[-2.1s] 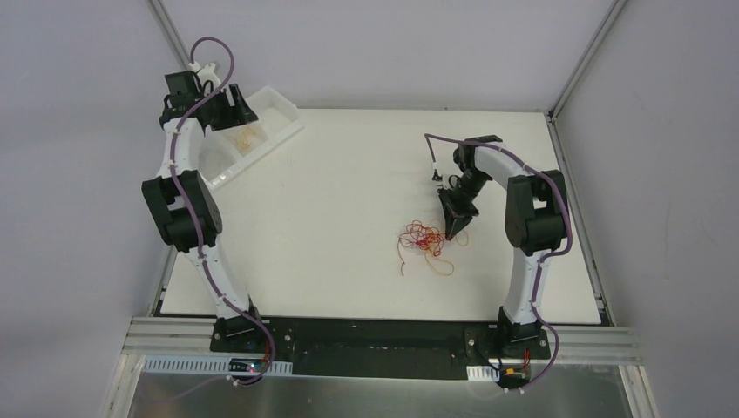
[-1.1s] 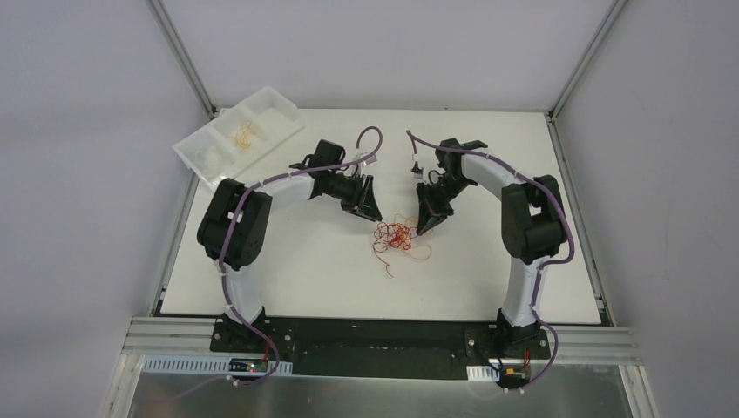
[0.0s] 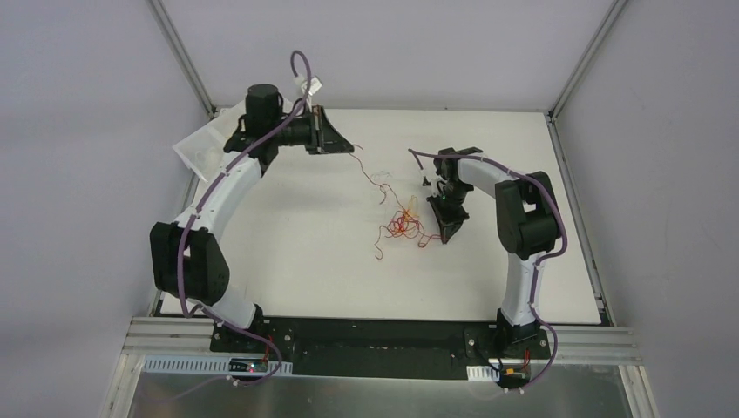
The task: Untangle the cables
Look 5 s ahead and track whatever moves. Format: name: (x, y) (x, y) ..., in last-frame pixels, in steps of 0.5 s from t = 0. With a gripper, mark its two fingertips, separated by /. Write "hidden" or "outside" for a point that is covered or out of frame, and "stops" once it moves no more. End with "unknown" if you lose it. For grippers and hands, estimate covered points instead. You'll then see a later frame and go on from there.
red cable: (390, 208) (373, 169) (339, 146) (324, 143) (305, 138) (279, 134) (253, 129) (321, 128) (362, 160) stops
red cable: (408, 231) (428, 220) (432, 223) (448, 231) (460, 234) (468, 236) (477, 238) stops
orange cable: (405, 221) (406, 209) (408, 218) (422, 233) (438, 235) (452, 239) (467, 243) (473, 245) stops
thin white cable: (383, 185) (342, 146) (300, 123) (268, 110) (259, 104) (264, 101) (269, 98) (329, 106) (369, 156) stops
robot's left gripper: (355, 147)/(355, 147) (265, 52)/(265, 52) (207, 17)/(207, 17) (169, 2)/(170, 1) outside outside outside (254, 3)/(255, 4) (354, 60)/(354, 60) (357, 64)/(357, 64) (358, 69)/(358, 69)
robot's right gripper: (444, 241)/(444, 241) (462, 248)/(462, 248) (477, 260)/(477, 260) (505, 263)/(505, 263) (522, 266)/(522, 266) (532, 265)/(532, 264) (509, 251)/(514, 251) (462, 181)/(481, 181) (383, 142)/(400, 131) (370, 166)/(380, 148) (388, 179)/(398, 155)

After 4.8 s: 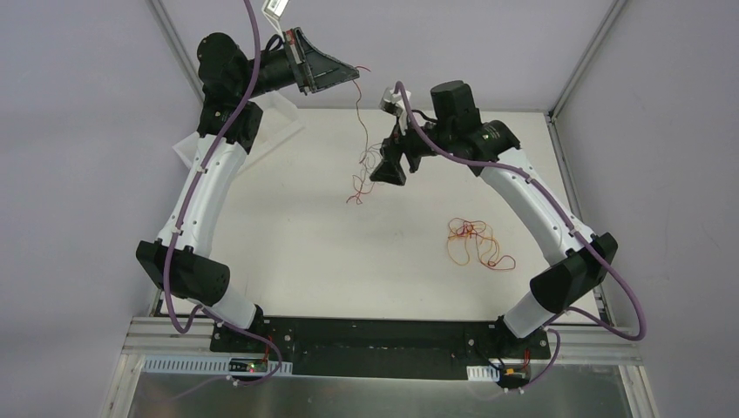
red cable: (363, 159) (364, 163) (363, 165) (361, 136) (351, 125) (338, 128) (306, 139) (301, 163) (299, 186) stops
red cable: (480, 239) (480, 239) (480, 239) (481, 239) (486, 243) (503, 253) (507, 251) (502, 244) stops
orange cable: (473, 245) (473, 245) (473, 245) (474, 245) (480, 245) (494, 247) stops
thin white cable: (371, 159) (374, 164) (374, 177) (402, 182) (422, 201) (431, 221) (430, 233) (444, 229) stops
robot's left gripper: (358, 68)/(358, 68) (360, 74)/(360, 74) (354, 76)/(354, 76) outside outside outside outside (314, 109)/(314, 109) (272, 156)/(284, 158) (258, 190)/(284, 185) (281, 195)/(295, 195)
robot's right gripper: (371, 177)/(380, 154) (386, 175)/(395, 146) (377, 172)/(377, 172) (435, 220)/(435, 220) (470, 236)/(470, 236) (493, 247)/(493, 247) (494, 247)/(494, 247) (470, 233)/(470, 233) stops

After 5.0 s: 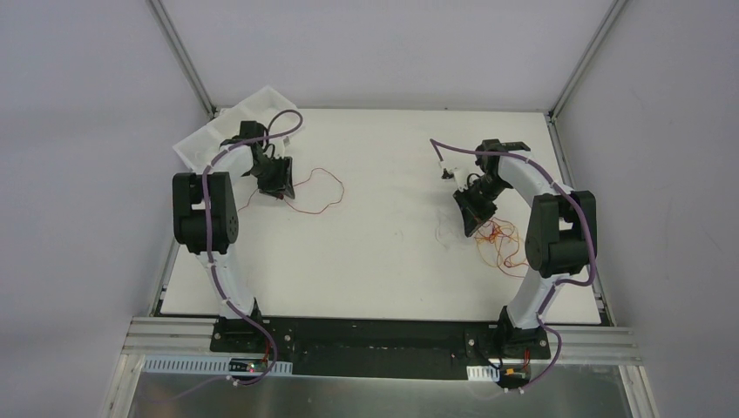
red cable: (301, 191) (301, 185) (309, 91) (286, 95) (267, 97) (263, 100) (273, 105) stops
robot's left gripper: (283, 196)/(294, 195) (290, 171)/(291, 171) (287, 71)/(288, 72) (272, 76)/(273, 76) (241, 83)/(242, 84) (241, 82)/(241, 82) (281, 97)/(283, 98) (259, 99)/(277, 103) (255, 83)/(271, 87) (260, 107)/(267, 110) (260, 107)/(260, 108)

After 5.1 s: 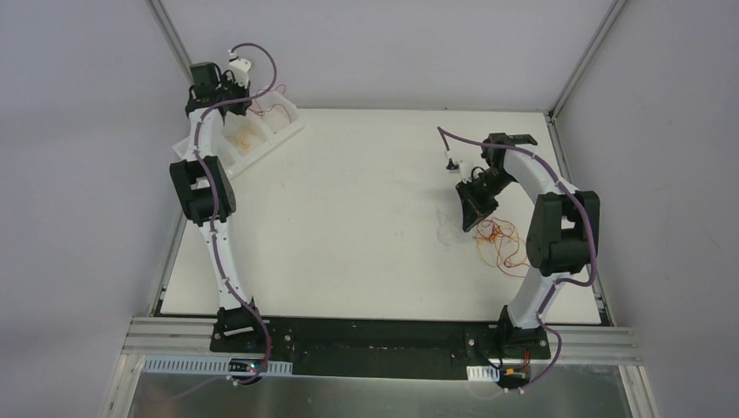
robot's left gripper: (251, 101)/(252, 102) (243, 84)/(257, 91) (255, 94)/(267, 104) (261, 97)/(261, 97) (270, 95)/(271, 95) (260, 93)/(270, 100) (274, 108)/(282, 116) (277, 108)/(277, 108) (247, 58)/(260, 72) (271, 107)/(287, 119) (345, 133)/(356, 151)
robot's right gripper: (465, 229)/(465, 229) (465, 233)/(465, 233) (466, 233)/(466, 233) (466, 235)/(466, 235) (466, 235)/(466, 235) (466, 236)/(466, 236) (467, 238)/(467, 238) (467, 239)/(467, 239) (466, 240)/(466, 240) (463, 237)/(463, 237) (434, 190)/(434, 190)

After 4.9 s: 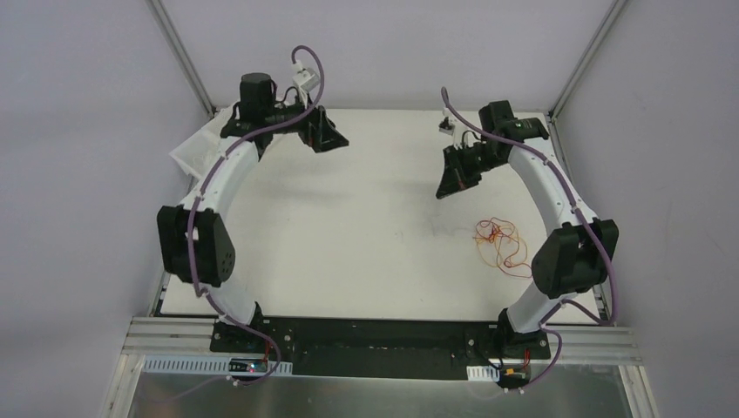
red cable: (501, 242) (501, 242) (501, 242) (501, 242) (470, 234) (332, 191) (357, 195) (413, 232) (434, 238) stops
orange cable: (499, 245) (499, 245) (499, 245) (499, 245) (469, 238) (334, 204) (351, 200) (407, 241) (423, 248) stops
thin white cable: (442, 221) (417, 194) (415, 178) (418, 177) (422, 155) (372, 107) (363, 115) (369, 133) (269, 99) (224, 114) (207, 152)
robot's left gripper: (334, 124)/(348, 140) (383, 173)/(390, 198) (408, 182)/(416, 212) (425, 177)/(430, 202) (411, 152)/(411, 153) (362, 111)/(362, 111) (365, 78)/(365, 79) (358, 103)/(359, 103) (273, 73)/(274, 73) (197, 100)/(198, 100) (188, 126)/(189, 126)
robot's right gripper: (438, 196)/(438, 196) (411, 165)/(411, 165) (401, 138)/(401, 138) (405, 132)/(405, 132) (440, 141)/(440, 141) (424, 216)/(439, 214) (406, 187)/(426, 178) (386, 226)/(388, 224) (416, 239)/(416, 239) stops

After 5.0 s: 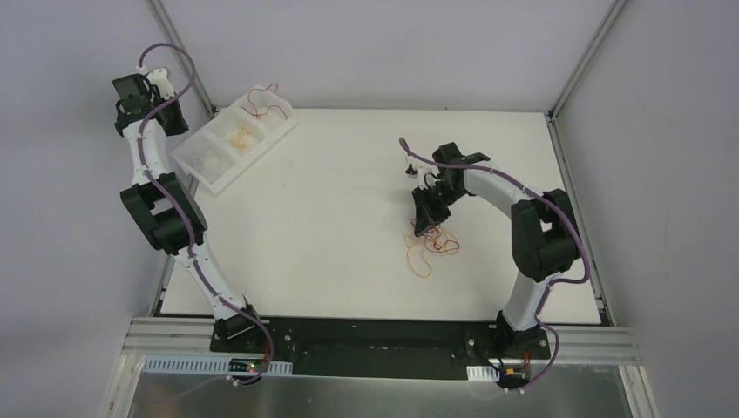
red cable: (438, 238) (438, 238) (438, 238) (438, 238) (435, 236) (421, 225) (415, 231) (410, 236) (407, 238) (401, 223) (390, 171)
orange cable: (425, 248) (425, 248) (425, 248) (425, 248) (424, 247) (418, 244) (416, 245) (414, 246) (413, 246) (412, 246) (412, 238)
robot's left gripper: (186, 126)/(187, 125) (164, 88)/(165, 88) (184, 127)/(185, 127) (207, 156)/(208, 156) (188, 140)/(218, 134) (296, 154)/(317, 165) (376, 207)/(391, 212) (402, 218)/(412, 221) (414, 225)/(416, 225) (417, 187)/(418, 187) (348, 99)/(349, 99)
robot's right gripper: (416, 234)/(416, 234) (419, 233)/(419, 233) (422, 233)/(422, 233) (424, 234)/(424, 234) (422, 233)/(422, 233) (410, 201)/(413, 201) (432, 228)/(443, 231) (432, 234)/(441, 238) (428, 238)/(436, 241) (424, 242)/(429, 243) (424, 247)/(424, 247)

